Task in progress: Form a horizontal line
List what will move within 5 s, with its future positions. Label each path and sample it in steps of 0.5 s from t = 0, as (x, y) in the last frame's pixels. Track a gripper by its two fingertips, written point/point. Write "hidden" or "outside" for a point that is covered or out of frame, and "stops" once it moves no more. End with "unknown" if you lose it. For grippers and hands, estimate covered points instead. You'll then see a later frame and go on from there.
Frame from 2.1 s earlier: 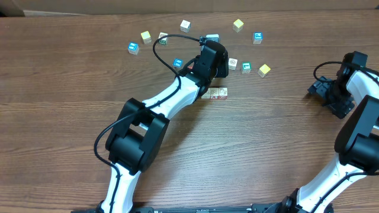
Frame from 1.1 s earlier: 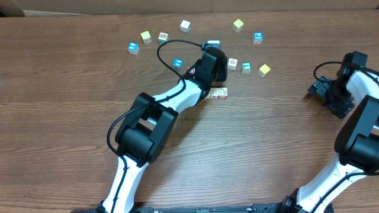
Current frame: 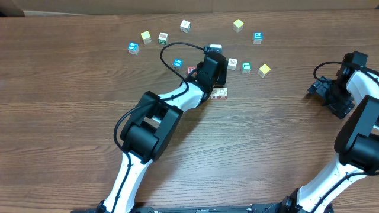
robot's left gripper: (211, 64)/(222, 65) (211, 64)/(221, 65) (211, 65)/(220, 66) (212, 62)/(220, 63) (211, 63)/(220, 64) (212, 63)/(221, 64) (213, 61)/(222, 62) (211, 64)/(223, 65) (215, 63)/(220, 64) (210, 48)/(217, 49) (170, 51)/(179, 51)

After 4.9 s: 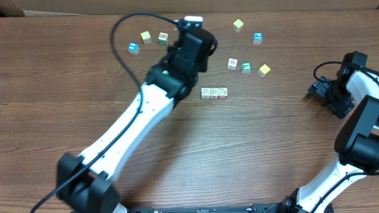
robot's left gripper: (181, 46)/(190, 46) (163, 73)/(171, 72) (171, 90)/(180, 89) (175, 88)/(178, 87) (197, 61)/(197, 61) (209, 72)/(209, 72) (205, 77)/(205, 77) (200, 79)/(200, 79) stops

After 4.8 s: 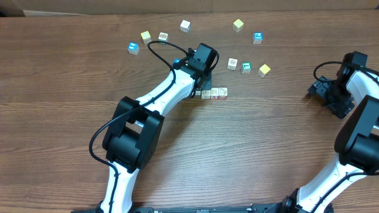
robot's left gripper: (198, 81)/(198, 81) (199, 73)/(199, 73) (196, 78)/(196, 78) (196, 80)/(196, 80) (196, 80)/(196, 80) (196, 81)/(196, 81) stops

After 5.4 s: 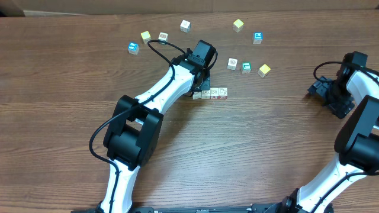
robot's left gripper: (197, 84)/(197, 84) (194, 78)/(194, 78) (184, 89)/(184, 89) (185, 90)/(185, 90) (188, 90)/(188, 90) (190, 89)/(190, 89) (190, 89)/(190, 89) (190, 89)/(190, 89) (183, 89)/(183, 89) (157, 85)/(158, 85) (153, 81)/(153, 81)

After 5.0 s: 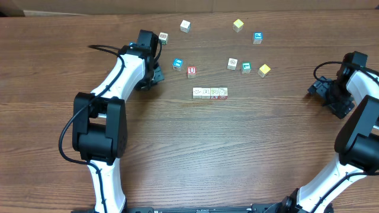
red U letter block: (192, 72) hidden hidden hidden hidden (194, 55) stops
blue letter block: (178, 64) hidden hidden hidden hidden hidden hidden hidden hidden (168, 57) (168, 57)
robot's left gripper: (153, 81)/(153, 81) (189, 66)/(189, 66) (193, 70)/(193, 70) (192, 77)/(192, 77) (195, 56)/(195, 56) (190, 67)/(191, 67) (170, 61)/(170, 61) (173, 70)/(173, 70) (160, 77)/(174, 75) (137, 86)/(161, 82) (134, 85)/(159, 82)

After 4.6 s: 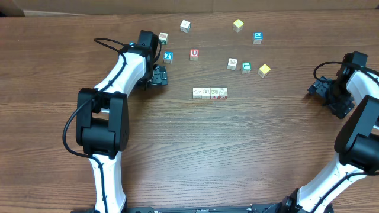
robot's left gripper: (135, 86)/(160, 82) (134, 85)/(159, 82) (134, 85)/(159, 82) (132, 82)/(157, 78) (93, 54)/(123, 43) (69, 72)/(100, 58) (92, 85)/(118, 73) (99, 112)/(124, 101) (101, 126)/(126, 115) (106, 140)/(130, 130) (107, 143)/(132, 133)

